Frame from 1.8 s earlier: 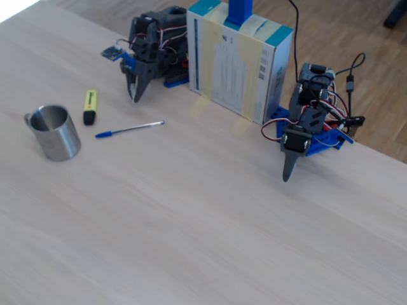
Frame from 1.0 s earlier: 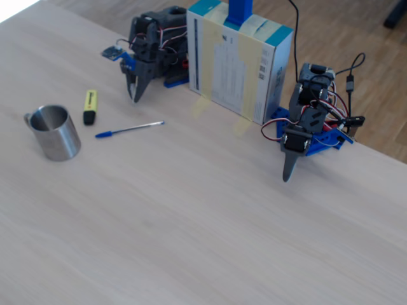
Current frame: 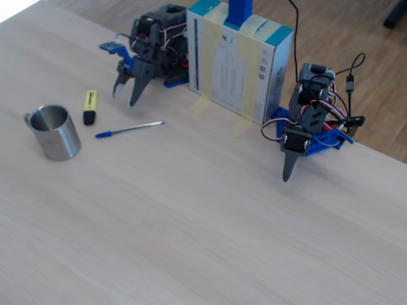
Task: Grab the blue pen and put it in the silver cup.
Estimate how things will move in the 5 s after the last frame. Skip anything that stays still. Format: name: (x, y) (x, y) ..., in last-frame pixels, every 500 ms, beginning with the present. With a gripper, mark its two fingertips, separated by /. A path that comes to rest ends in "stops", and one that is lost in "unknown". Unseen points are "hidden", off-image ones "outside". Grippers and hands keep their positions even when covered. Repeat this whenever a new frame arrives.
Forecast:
gripper: (125, 109)/(123, 107) (127, 113)/(128, 113) (121, 117)/(122, 119) (117, 124)/(120, 122) (115, 128)/(118, 127) (117, 132)/(120, 131) (117, 137)/(120, 134) (118, 137)/(121, 135) (119, 136)/(122, 133) (122, 132)/(126, 127) (123, 133)/(126, 126)

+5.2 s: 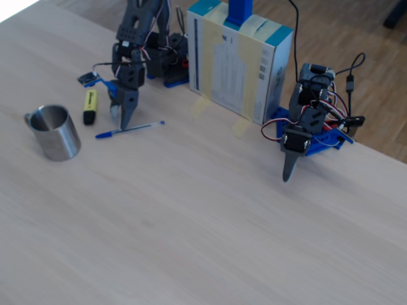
gripper: (124, 134)/(127, 127) (125, 136)/(128, 128) (125, 138)/(127, 130) (125, 142)/(127, 135) (125, 142)/(127, 135) (124, 142)/(126, 137) stops

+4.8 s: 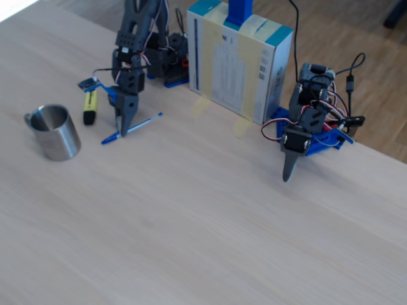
blue ballpoint pen: (132, 129) (134, 126) (137, 123) (132, 124) (125, 116) (118, 99) (105, 80) (93, 61) (83, 46) (68, 41) (58, 45)
gripper: (124, 139)/(124, 138) (124, 136)/(125, 136) (123, 134)/(123, 134) (120, 130)/(120, 130) (112, 117)/(112, 118) (107, 94)/(106, 95) (98, 73)/(98, 74) (82, 42)/(82, 43) (78, 27)/(77, 28) (64, 23)/(63, 24) (49, 24)/(48, 25)

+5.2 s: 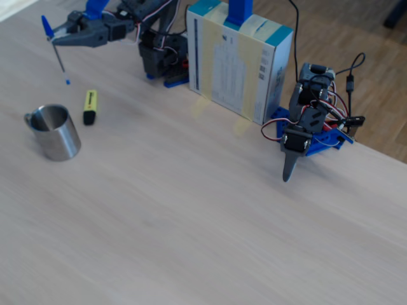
blue ballpoint pen: (55, 50) (49, 61) (42, 72) (33, 80) (34, 93) (32, 97) (32, 101) (41, 108) (48, 114) (51, 119) (52, 119)
gripper: (47, 33)/(46, 34) (40, 44)/(39, 45) (32, 57)/(32, 57) (22, 69)/(22, 70) (23, 83)/(22, 84) (22, 89)/(21, 90) (21, 93)/(20, 94) (28, 101)/(28, 102) (36, 110)/(36, 110) (40, 116)/(40, 116) (40, 115)/(40, 116)

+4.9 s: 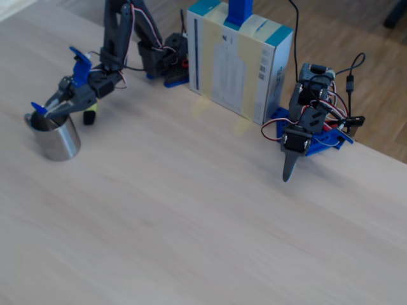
blue ballpoint pen: (52, 119) (52, 119) (48, 119) (46, 123) (44, 127) stops
gripper: (40, 115)/(40, 116) (40, 115)/(40, 115) (40, 116)/(38, 116) (42, 115)/(32, 117) (43, 114)/(31, 117) (43, 114)/(31, 117) (44, 89)/(29, 96) (49, 79)/(37, 89) (61, 76)/(51, 86) (75, 83)/(68, 91) (81, 88)/(77, 94)

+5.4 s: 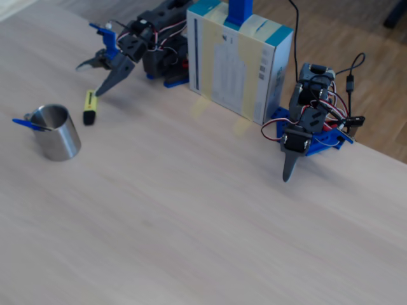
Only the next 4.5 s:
gripper: (90, 94)/(87, 96) (102, 99)/(101, 97) (114, 103)/(113, 98) (125, 105)/(124, 99) (128, 106)/(127, 100) (128, 105)/(127, 102) (125, 104)/(124, 100) (126, 103)/(126, 103) stops

